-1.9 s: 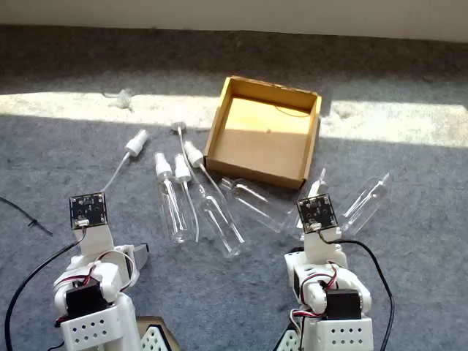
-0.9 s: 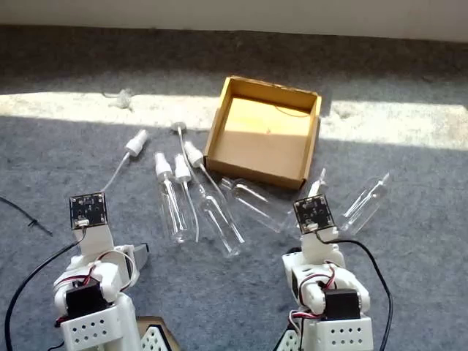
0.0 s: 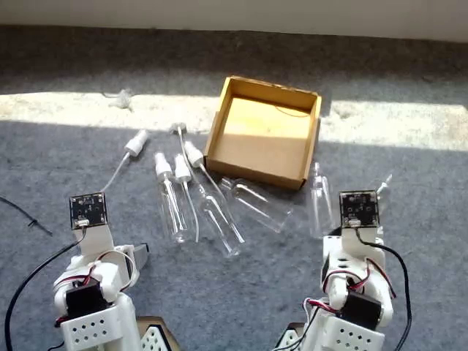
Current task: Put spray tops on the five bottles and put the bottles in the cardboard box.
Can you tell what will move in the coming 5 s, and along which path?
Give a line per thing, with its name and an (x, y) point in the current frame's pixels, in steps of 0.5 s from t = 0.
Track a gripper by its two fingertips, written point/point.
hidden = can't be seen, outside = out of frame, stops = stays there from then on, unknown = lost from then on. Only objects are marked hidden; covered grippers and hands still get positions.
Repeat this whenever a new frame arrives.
right gripper: (337, 245)/(354, 246) (368, 214)/(388, 223) (377, 189)/(401, 203) (375, 195)/(401, 210) (368, 204)/(399, 214) (371, 203)/(400, 212) (370, 211)/(401, 214) (370, 216)/(402, 214) (371, 221)/(402, 218) (371, 222)/(401, 220) (378, 219)/(406, 220)

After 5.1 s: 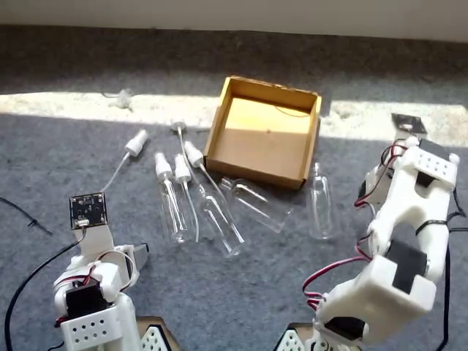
clear plastic bottle: hidden (365, 214) (350, 211) (335, 208) (328, 207) (321, 208) (319, 208) (305, 209) (281, 212) (257, 215) (247, 216)
white spray top with tube: (129, 154) (129, 154) (129, 154) (129, 154) (129, 154) hidden hidden hidden hidden (235, 128) (235, 130)
left gripper: (108, 273)/(132, 271) (113, 271)/(140, 271) (107, 213)/(137, 220) (102, 155)/(133, 170) (117, 134)/(141, 148) (122, 139)/(138, 148) (107, 130)/(120, 136) (121, 118)/(138, 123) (164, 108)/(185, 114) (207, 98)/(233, 105) (223, 96)/(250, 102)
right gripper: (380, 218)/(407, 220) (355, 203)/(383, 204) (339, 205)/(367, 204) (322, 207)/(350, 205) (315, 209)/(343, 205) (309, 209)/(337, 205) (306, 209)/(334, 205) (291, 208)/(318, 201) (264, 206)/(292, 195) (238, 205)/(266, 190) (227, 204)/(255, 188)

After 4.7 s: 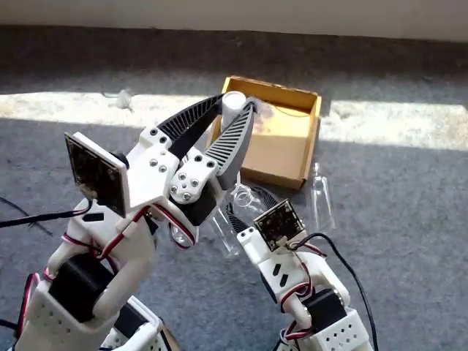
clear plastic bottle: (247, 216) (247, 216) (248, 216) (249, 215) (252, 215) (254, 214) (257, 214) (266, 212) (284, 191) (273, 163) (231, 163)
white spray top with tube: (235, 128) (234, 132) (233, 135) (236, 146) (243, 161) (249, 177) (254, 182) (266, 179) (288, 157) (283, 124) (240, 125)
left gripper: (224, 94)/(252, 102) (222, 97)/(249, 103) (220, 100)/(245, 104) (225, 113)/(248, 117) (233, 133)/(256, 138) (242, 152)/(263, 159) (249, 156)/(273, 165) (226, 150)/(254, 160) (179, 154)/(209, 164) (183, 171)/(213, 187) (207, 180)/(239, 212)
right gripper: (227, 204)/(255, 187) (227, 205)/(255, 188) (227, 205)/(255, 189) (230, 205)/(257, 189) (234, 205)/(262, 189) (238, 205)/(266, 188) (242, 204)/(271, 188) (250, 196)/(282, 184) (266, 167)/(301, 161) (256, 136)/(292, 134) (213, 140)/(249, 135)

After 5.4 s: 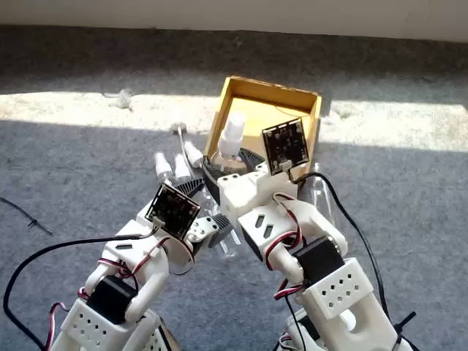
clear plastic bottle: (224, 177) (220, 184) (241, 179) (279, 155) (299, 129) (300, 119) (300, 111) stops
white spray top with tube: (230, 143) (237, 162) (257, 160) (277, 148) hidden hidden hidden hidden hidden hidden hidden
left gripper: (204, 179)/(233, 217) (198, 176)/(227, 210) (181, 171)/(217, 194) (158, 164)/(202, 176) stops
right gripper: (205, 157)/(241, 149) (207, 163)/(237, 152) (227, 160)/(256, 150) (263, 142)/(293, 136) (285, 116)/(315, 114) (287, 105)/(315, 104) (289, 96)/(316, 96) (289, 98)/(316, 98) (287, 97)/(319, 97) (290, 88)/(327, 88) (294, 79)/(331, 79)

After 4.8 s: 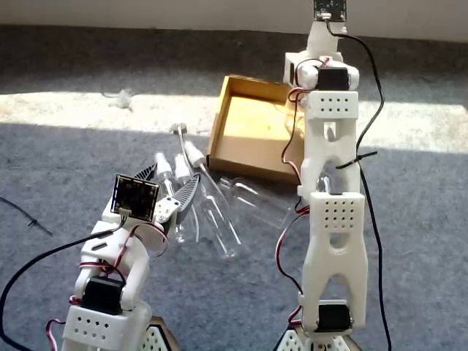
left gripper: (156, 164)/(200, 174) (156, 164)/(200, 174) (130, 161)/(174, 166) (95, 200)/(132, 200) (82, 224)/(114, 223) (82, 221)/(113, 218) stops
right gripper: (290, 88)/(327, 88) (299, 65)/(338, 67) (298, 72)/(338, 71) (246, 143)/(282, 131) (218, 192)/(251, 173) (225, 205)/(257, 185) (223, 210)/(255, 189) (221, 196)/(253, 177) (233, 207)/(263, 187) (237, 209)/(264, 190) (240, 211)/(264, 192)

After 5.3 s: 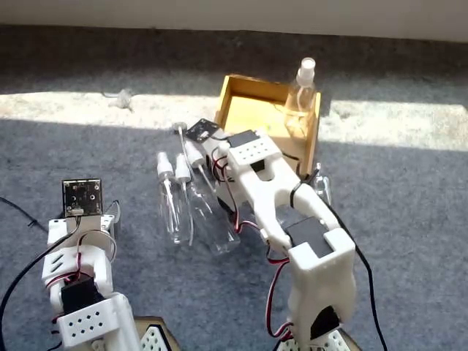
clear plastic bottle: (263, 208) (265, 211) (268, 214) stops
clear bottle with white spray top: (171, 200) (171, 201) (171, 201) (171, 201) (171, 201) (169, 201) hidden hidden hidden (92, 130) (93, 156)
left gripper: (82, 219)/(112, 216) (91, 198)/(122, 196) (100, 178)/(133, 176) (112, 160)/(145, 157) (131, 161)/(160, 156) (144, 165)/(164, 163) (136, 159)/(150, 159) (114, 144)/(128, 147) (91, 129)/(106, 135) (83, 95)/(100, 96) (86, 117)/(105, 118)
right gripper: (242, 212)/(265, 194) (245, 214)/(268, 197) (247, 217)/(271, 201) (249, 219)/(274, 204) stops

